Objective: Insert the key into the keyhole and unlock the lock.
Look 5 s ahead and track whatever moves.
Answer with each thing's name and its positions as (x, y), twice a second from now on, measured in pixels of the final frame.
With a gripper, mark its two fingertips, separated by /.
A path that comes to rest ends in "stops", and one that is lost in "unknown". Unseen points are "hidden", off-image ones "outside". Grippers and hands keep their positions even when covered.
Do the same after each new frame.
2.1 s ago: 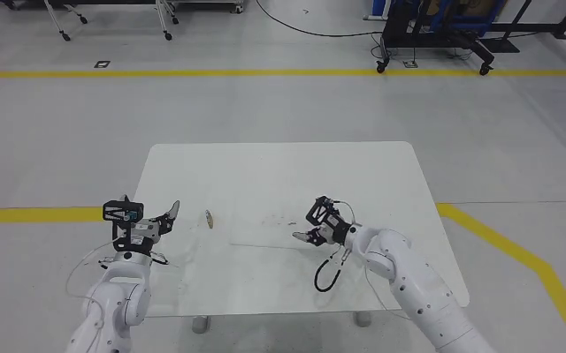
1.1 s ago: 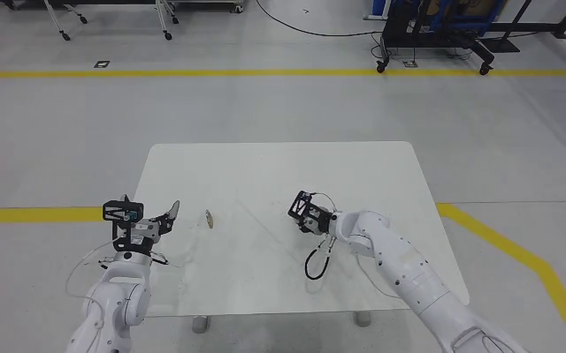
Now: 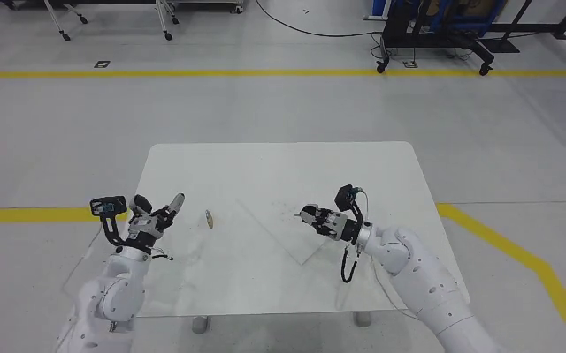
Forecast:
small silver key: (300, 215) (282, 227) (264, 239) (257, 244) (258, 245) (259, 245) (263, 241) (267, 237) stops
robot's left gripper: (141, 198)/(184, 195) (220, 226)/(208, 210) (246, 241)/(246, 239) (253, 243)/(254, 243) (253, 244)/(253, 244) (251, 241)/(251, 241) (251, 242)/(251, 242) (181, 210)/(201, 213) (184, 217)/(225, 234) (197, 208)/(222, 214) (213, 210)/(214, 211)
robot's right gripper: (299, 212)/(299, 212) (277, 212)/(277, 212) (264, 234)/(264, 234) (256, 243)/(256, 243) (257, 244)/(256, 243) (262, 246)/(258, 244) (261, 245)/(261, 245) (273, 232)/(273, 232) stops

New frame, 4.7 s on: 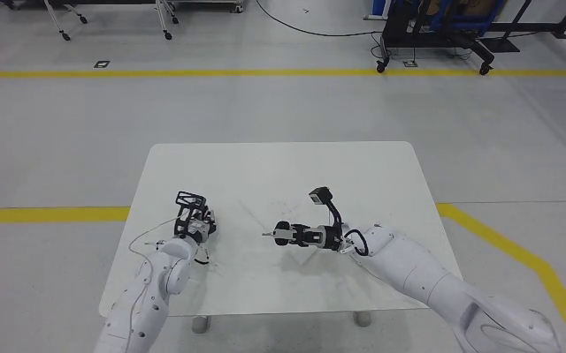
small silver key: (269, 235) (269, 235) (269, 235) (269, 235) (269, 235) (269, 235) (269, 235) (270, 224) (272, 213) (269, 204) (260, 202)
brass padlock: (210, 219) (215, 218) (213, 220) (212, 220) (212, 219) (223, 212) (234, 215) (238, 216) (244, 214) (250, 216) (253, 219)
robot's left gripper: (209, 209)/(213, 210) (214, 211)/(215, 211) (215, 215)/(219, 217) (204, 212)/(223, 221) (209, 221)/(210, 222) (224, 206)/(224, 206) (226, 212)/(226, 212) (237, 215)/(237, 215) (242, 210)/(242, 210) (248, 214)/(248, 213) (250, 216)/(250, 215)
robot's right gripper: (273, 232)/(273, 232) (273, 232)/(273, 232) (273, 232)/(273, 232) (273, 232)/(273, 232) (273, 232)/(273, 232) (273, 232)/(273, 232) (273, 232)/(273, 232) (274, 222)/(274, 222) (275, 216)/(275, 216) (274, 198)/(274, 198) (261, 202)/(261, 202)

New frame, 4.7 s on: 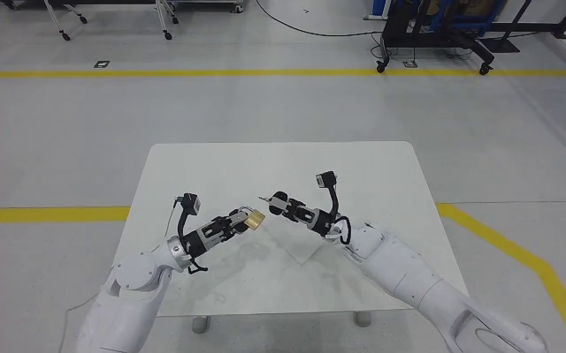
small silver key: (266, 199) (256, 203) (251, 207) (256, 205) (260, 204) (264, 203) (261, 201) (257, 200) (254, 199) (254, 199) (260, 190)
brass padlock: (252, 218) (254, 220) (252, 220) (248, 209) (243, 197) (239, 186) stops
robot's left gripper: (248, 214)/(248, 213) (250, 215)/(250, 215) (248, 212)/(248, 212) (241, 207)/(241, 206) (238, 189)/(238, 188) (233, 183)/(232, 183) stops
robot's right gripper: (270, 199)/(270, 199) (260, 202)/(260, 202) (256, 206)/(256, 206) (266, 200)/(266, 200) (268, 206)/(268, 206) (269, 202)/(269, 202) (263, 198)/(263, 198) (259, 197)/(259, 197) (257, 198)/(257, 198) (258, 196)/(258, 196) (259, 193)/(259, 193)

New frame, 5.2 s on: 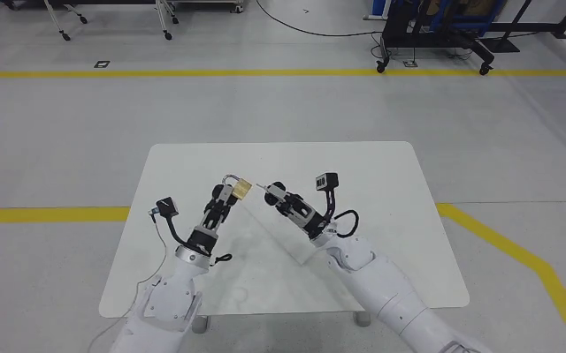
small silver key: (263, 187) (267, 183) (264, 184) (258, 187) (262, 185) (266, 191) (260, 201) (255, 205) stops
brass padlock: (238, 186) (253, 204) (264, 215) (258, 219) (246, 217) (243, 205) (240, 199) (238, 198) stops
robot's left gripper: (230, 185)/(230, 184) (252, 203)/(251, 202) (257, 209)/(257, 209) (260, 211)/(260, 210) (246, 201)/(246, 201) (247, 197)/(246, 197) (235, 187)/(235, 187) stops
robot's right gripper: (268, 185)/(268, 185) (278, 176)/(278, 176) (269, 184)/(269, 184) (258, 191)/(258, 191) (275, 179)/(275, 179) (277, 182)/(277, 182) (263, 203)/(263, 203) (258, 204)/(258, 204) stops

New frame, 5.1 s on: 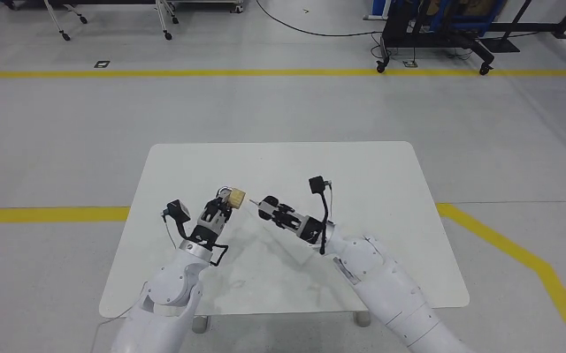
robot's right gripper: (259, 203)/(259, 203) (253, 207)/(254, 207) (253, 206)/(253, 206) (254, 205)/(254, 205) (252, 204)/(252, 204) (251, 203)/(251, 203) (250, 201)/(255, 201) (252, 205)/(255, 206) (251, 206)/(251, 206) (252, 204)/(260, 207) (256, 207)/(255, 223)

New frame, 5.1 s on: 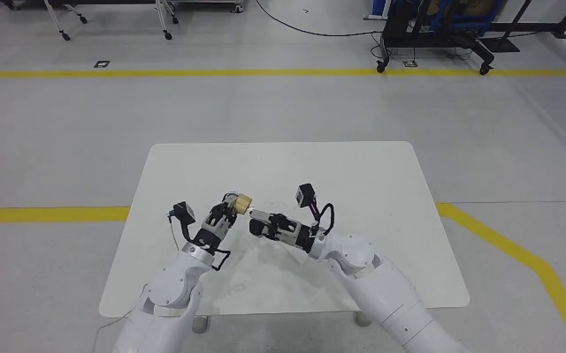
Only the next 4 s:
small silver key: (249, 209) (252, 210) (249, 209) (251, 211) (254, 213) (256, 214) (256, 213) (275, 225) (292, 229)
brass padlock: (240, 203) (243, 204) (238, 203) (241, 205) (244, 206) (246, 207) (244, 207) (268, 218) (287, 221)
robot's left gripper: (238, 192)/(238, 192) (240, 194)/(240, 194) (237, 193)/(237, 193) (239, 194)/(239, 194) (245, 196)/(245, 196) (243, 196)/(243, 196) (240, 194)/(239, 194) (260, 201)/(260, 201) (284, 211)/(292, 207)
robot's right gripper: (252, 210)/(251, 222) (249, 215)/(249, 215) (251, 212)/(250, 216) (252, 211)/(252, 214) (250, 216)/(250, 216) (256, 212)/(256, 213) (273, 191)/(258, 215) (339, 172)/(319, 198) (339, 172)/(318, 199)

